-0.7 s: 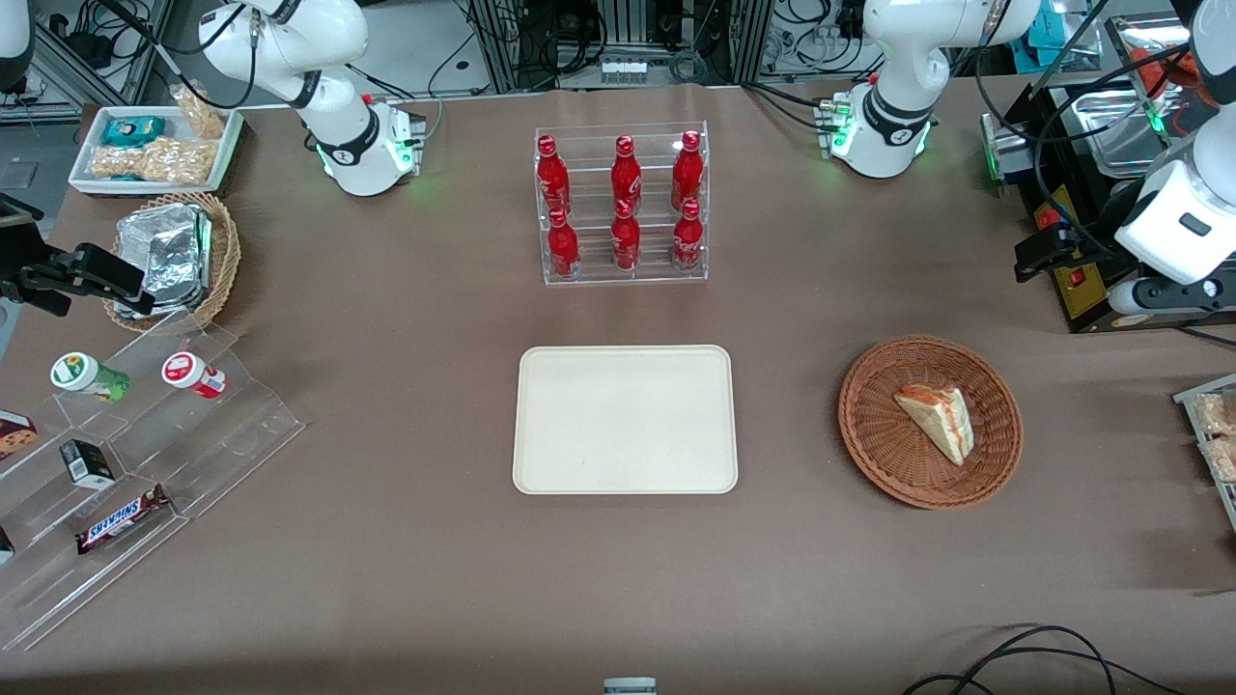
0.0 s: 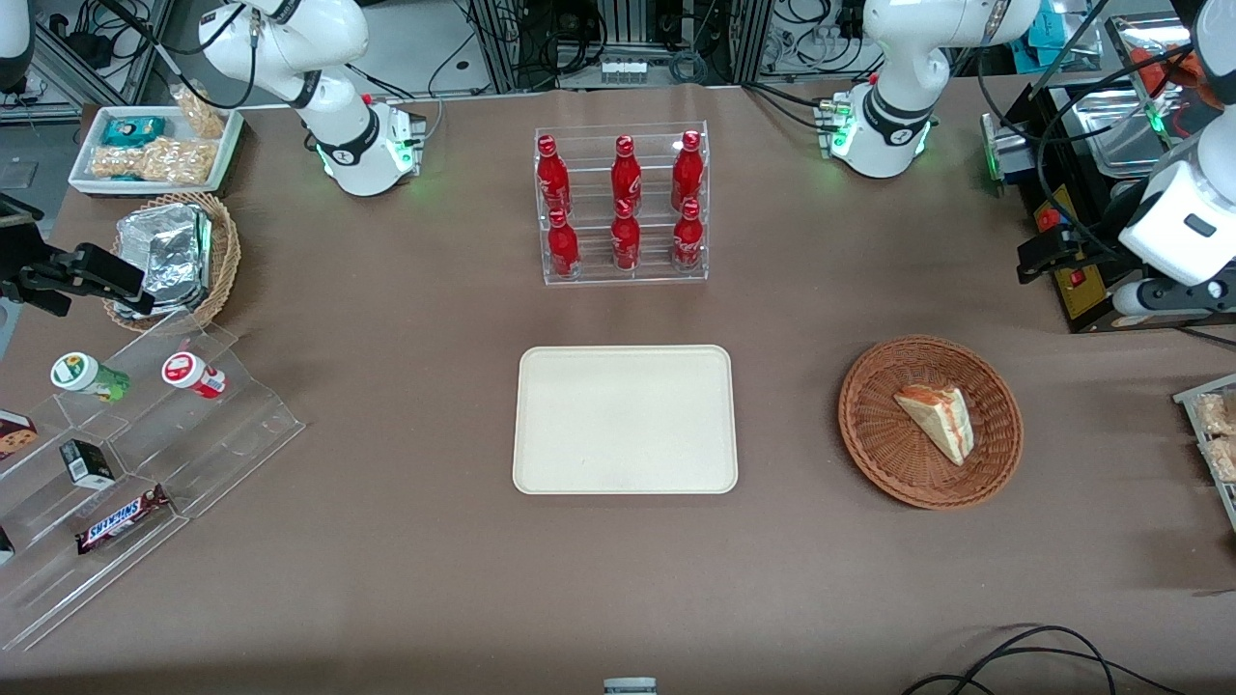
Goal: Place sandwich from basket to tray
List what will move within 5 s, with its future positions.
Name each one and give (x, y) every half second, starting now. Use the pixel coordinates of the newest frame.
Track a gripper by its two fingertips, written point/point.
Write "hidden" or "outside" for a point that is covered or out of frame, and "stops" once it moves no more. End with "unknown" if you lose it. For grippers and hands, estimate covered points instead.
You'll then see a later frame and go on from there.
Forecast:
triangular sandwich: (937, 419) (937, 419) (937, 419) (937, 419) (942, 412) (870, 411) (728, 424) (635, 424) (625, 424) stops
gripper: (1022, 276)/(1100, 272) (979, 333)/(1047, 329) (957, 410)/(1009, 391) (937, 421)/(970, 382) (939, 414)/(951, 394) (888, 394)/(895, 388) (726, 398)/(735, 397) (637, 399)/(646, 399) (622, 403)/(630, 402) (612, 405)/(641, 402) (660, 368)/(722, 359)

